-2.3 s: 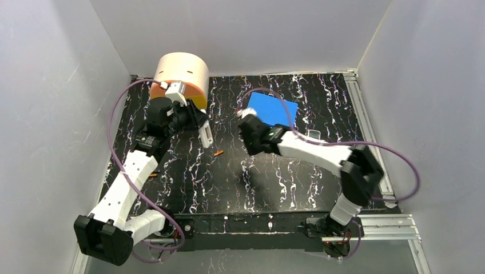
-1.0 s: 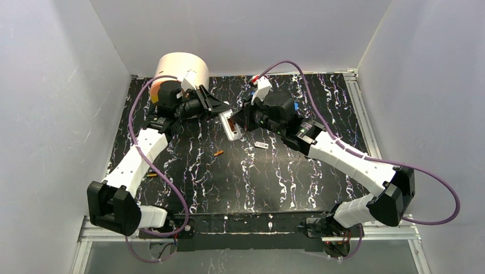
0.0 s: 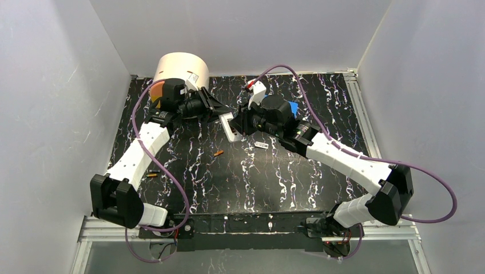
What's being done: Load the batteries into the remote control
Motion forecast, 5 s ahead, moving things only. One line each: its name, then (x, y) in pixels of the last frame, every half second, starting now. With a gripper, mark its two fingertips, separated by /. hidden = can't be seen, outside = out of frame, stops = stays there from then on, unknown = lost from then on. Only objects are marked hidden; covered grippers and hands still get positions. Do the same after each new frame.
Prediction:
white remote control with open battery compartment: (229, 123) (229, 122) (230, 117) (232, 107) stops
orange and black battery: (232, 127) (232, 126) (233, 120) (235, 110) stops
robot's left gripper: (229, 112)/(230, 110) (228, 112)/(230, 109) (229, 106)/(231, 103) (230, 94)/(232, 92) (231, 93)/(232, 91) (233, 95)/(234, 93) stops
robot's right gripper: (230, 122)/(233, 121) (228, 120)/(239, 117) (239, 103)/(251, 110) (245, 97)/(244, 114) (237, 97)/(234, 113) (234, 98)/(231, 113) (233, 100)/(231, 107) (234, 97)/(230, 108) (239, 95)/(236, 105) (238, 100)/(237, 105) (236, 102)/(236, 105)

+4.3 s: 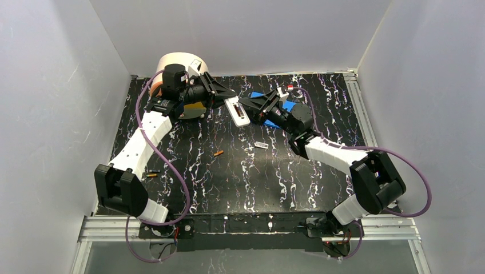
white remote control with open battery compartment: (236, 109) (236, 108) (236, 107) (235, 108) (231, 113) (213, 116) (197, 119) (188, 119) (180, 115) stops
orange and black battery: (238, 111) (238, 110) (238, 109) (237, 110) (231, 118) (214, 120) (199, 123) (189, 123) (182, 118) stops
robot's left gripper: (234, 97)/(236, 94) (235, 98)/(236, 95) (235, 96)/(236, 93) (236, 94)/(237, 91) (235, 99)/(236, 99) (214, 99)/(217, 99) (201, 105)/(205, 106) (178, 101)/(183, 100) (176, 99)/(180, 98) (176, 97)/(180, 96) (177, 95)/(181, 94)
robot's right gripper: (239, 100)/(238, 105) (237, 102)/(236, 107) (236, 102)/(236, 105) (237, 95)/(238, 102) (253, 90)/(258, 94) (240, 113)/(251, 115) (228, 138)/(237, 141) (217, 148)/(225, 140) (216, 161)/(218, 150) (218, 159)/(220, 148) (219, 157)/(220, 152)

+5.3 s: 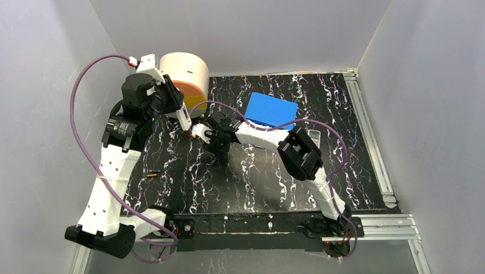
white remote control with open battery compartment: (181, 112) (181, 112) (196, 118) (228, 125) (238, 113) (239, 112) stops
orange and black battery: (183, 116) (183, 116) (198, 122) (230, 129) (238, 117) (240, 115) (240, 115) hidden hidden (243, 114) (244, 114)
orange and black battery: hidden hidden hidden hidden (242, 106) (243, 117) (243, 117) hidden hidden (246, 114) (247, 114)
robot's left gripper: (177, 95)/(181, 94) (177, 95)/(182, 94) (195, 101)/(199, 101) (227, 114)/(229, 112) (237, 101)/(238, 99) stops
robot's right gripper: (217, 157)/(219, 151) (219, 152)/(219, 152) (237, 146)/(237, 146) (251, 119)/(251, 119) (243, 107)/(243, 107) (241, 115)/(241, 115) (241, 116)/(242, 116) (238, 116)/(242, 115) (236, 113)/(243, 111) (241, 110)/(245, 109) (239, 109)/(247, 108)

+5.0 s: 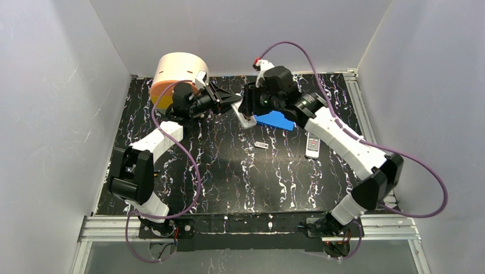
white remote control with open battery compartment: (242, 111) (242, 93) (242, 84) (241, 83) (241, 84) (241, 89) (242, 97) (242, 95) (242, 95) (237, 102) (233, 111)
orange and black battery: (244, 114) (245, 96) (243, 86) (243, 86) (242, 86) (242, 92) (242, 100) (242, 99) (242, 98) hidden hidden
orange and black battery: (247, 114) (247, 95) (245, 85) (244, 84) (244, 85) (244, 91) (245, 99) (244, 98) (244, 98) hidden hidden
robot's left gripper: (240, 100)/(241, 98) (241, 84)/(241, 81) (239, 73)/(238, 69) (239, 72)/(237, 69) (238, 74)/(237, 70) (238, 75)/(237, 72) (240, 83)/(240, 81) (240, 82)/(241, 80) (240, 81)/(240, 79) (236, 89)/(236, 87) (230, 97)/(231, 94)
robot's right gripper: (239, 109)/(249, 107) (260, 92)/(272, 100) (249, 84)/(250, 91) (246, 84)/(246, 90) (245, 86)/(245, 91) (245, 90)/(246, 94) (249, 91)/(252, 99) (243, 99)/(245, 101) (242, 98)/(247, 100) (240, 100)/(251, 95) (224, 130)/(237, 115)

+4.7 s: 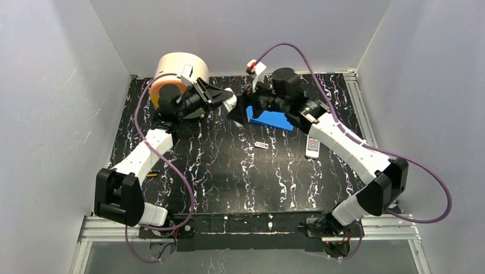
white remote control with open battery compartment: (233, 107) (232, 113) (230, 116) (228, 118) (233, 153) (233, 166) stops
robot's left gripper: (231, 95)/(232, 93) (229, 98)/(230, 96) (227, 102)/(228, 100) (221, 111)/(228, 101) (183, 133)/(197, 120) (182, 138)/(196, 125) (184, 136)/(198, 124) (182, 138)/(197, 125) (189, 138)/(204, 127) (191, 139)/(206, 128) (193, 138)/(207, 128)
robot's right gripper: (227, 115)/(239, 103) (229, 130)/(237, 119) (227, 129)/(236, 117) (228, 130)/(236, 120) (239, 160)/(244, 150) (239, 177)/(241, 166) (240, 178)/(243, 165) (240, 142)/(251, 135) (256, 133)/(259, 133) (255, 138)/(257, 138) (257, 152)/(259, 152)

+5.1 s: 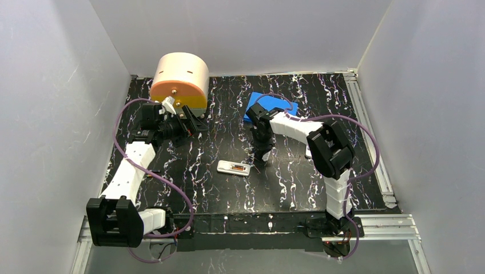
small white battery cover: (267, 155) (270, 155) (271, 156) (272, 157) (273, 157) hidden (245, 146) (245, 145) (247, 143) (251, 133) (252, 117)
robot's left gripper: (193, 138)/(208, 128) (194, 138)/(208, 127) (194, 138)/(208, 128) (194, 139)/(208, 128) (200, 140)/(213, 129) (224, 143)/(236, 134) (237, 145)/(243, 139) (243, 144)/(244, 143) (245, 146)/(245, 145) (248, 130)/(248, 130) (248, 114)/(248, 114)
robot's right gripper: (259, 155)/(261, 155) (260, 154)/(273, 151) (267, 159)/(279, 155) (268, 160)/(276, 158) (270, 159)/(275, 158) (254, 150)/(258, 148) (248, 154)/(251, 151) (247, 154)/(250, 151) (247, 154)/(250, 151) (251, 124)/(261, 125) (257, 116)/(261, 122)

